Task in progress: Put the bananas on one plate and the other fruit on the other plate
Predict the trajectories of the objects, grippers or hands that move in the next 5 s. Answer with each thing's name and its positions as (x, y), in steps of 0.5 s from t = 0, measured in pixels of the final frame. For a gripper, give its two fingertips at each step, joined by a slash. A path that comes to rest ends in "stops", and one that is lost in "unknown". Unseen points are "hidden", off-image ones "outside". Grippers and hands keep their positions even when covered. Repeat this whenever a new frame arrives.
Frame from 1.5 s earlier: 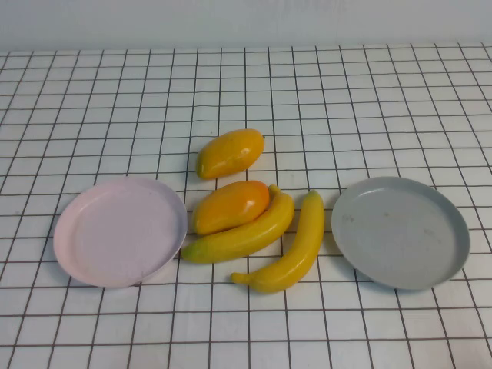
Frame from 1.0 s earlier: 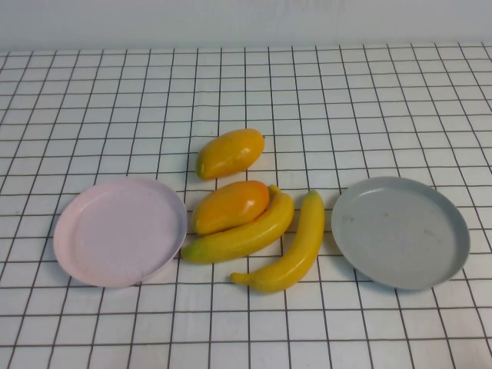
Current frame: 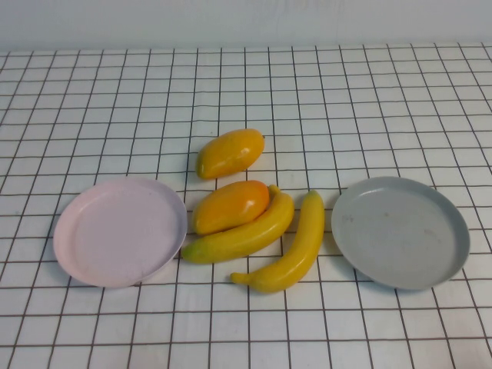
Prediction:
orange-blushed mango: (231, 206) (231, 206) (231, 206) (231, 206) (231, 206) (231, 206) (231, 206) (228, 204) (222, 189) (198, 181) (145, 200)
robot's left gripper: outside outside outside outside (16, 299)/(16, 299) (114, 254)/(146, 279) (181, 173)/(215, 210) (217, 176)/(240, 214) (211, 179)/(232, 208) (174, 130)/(204, 154) (63, 209)/(102, 214)

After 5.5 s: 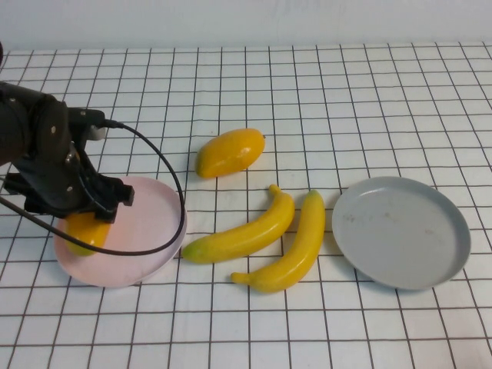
orange-blushed mango: (91, 220) (99, 222) (106, 224) (114, 226) (115, 227) (115, 227) (104, 233) (86, 245) (98, 244) (90, 248) (89, 248)
yellow mango: (231, 153) (231, 153) (231, 153) (231, 153) (233, 143) (220, 126) (185, 149) (156, 225) (155, 210) (156, 229) (158, 229)
robot's left gripper: (69, 213)/(107, 217) (72, 209)/(121, 218) (153, 74)/(191, 106) (213, 128)/(241, 155) (220, 156)/(246, 180) (219, 107)/(248, 122) (140, 155)/(175, 173) (142, 228)/(179, 241) (126, 190)/(171, 207) (135, 165)/(183, 182) (82, 190)/(85, 191)

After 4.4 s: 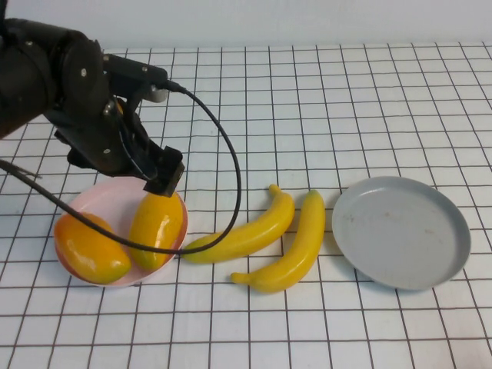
robot's left gripper: (120, 172)/(168, 189) (108, 172)/(118, 175) (7, 269)/(7, 269) outside outside stops

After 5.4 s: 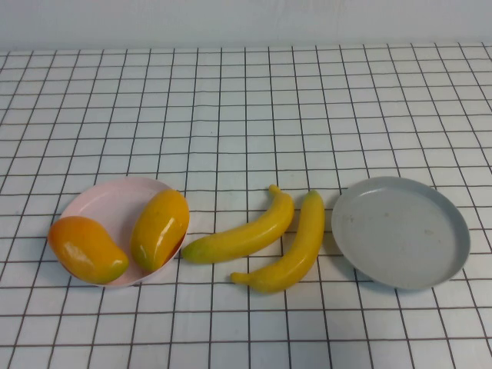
yellow mango: (160, 229) (160, 229) (160, 229) (160, 229) (160, 229) (156, 221) stops
yellow banana: (245, 233) (245, 233) (245, 233) (245, 233) (245, 233) (254, 221) (356, 212) (432, 206) (418, 210) stops
robot's right gripper: outside (401, 236)/(401, 236) (304, 240)/(321, 207) (241, 239)/(244, 203) (243, 253)/(242, 220) (240, 239)/(241, 218) (356, 150)/(375, 141) (395, 187)/(415, 183) (379, 198)/(403, 193) (279, 254)/(281, 232) (290, 292)/(281, 252)

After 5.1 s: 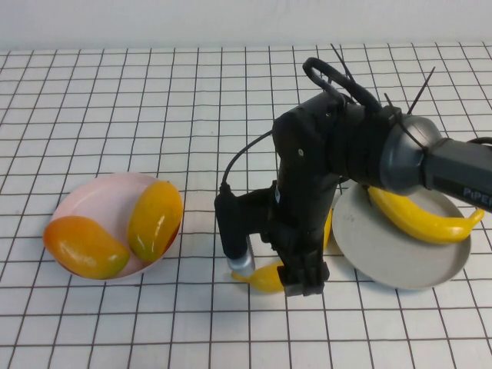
yellow banana: (416, 211) (416, 211) (424, 215) stops
yellow banana: (296, 253) (298, 248) (330, 168) (412, 208) (424, 239) (428, 241) (427, 243) (421, 247) (417, 249) stops
grey plate: (401, 233) (402, 233) (421, 237) stops
robot's right gripper: (292, 290)/(281, 252) (281, 289)/(274, 264) (271, 182)/(282, 159) (362, 202)/(382, 189) (361, 239)/(379, 227) (370, 243)/(388, 231) (370, 243)/(395, 227) (352, 194)/(355, 192) (320, 141)/(320, 141) (470, 223)/(470, 222) outside

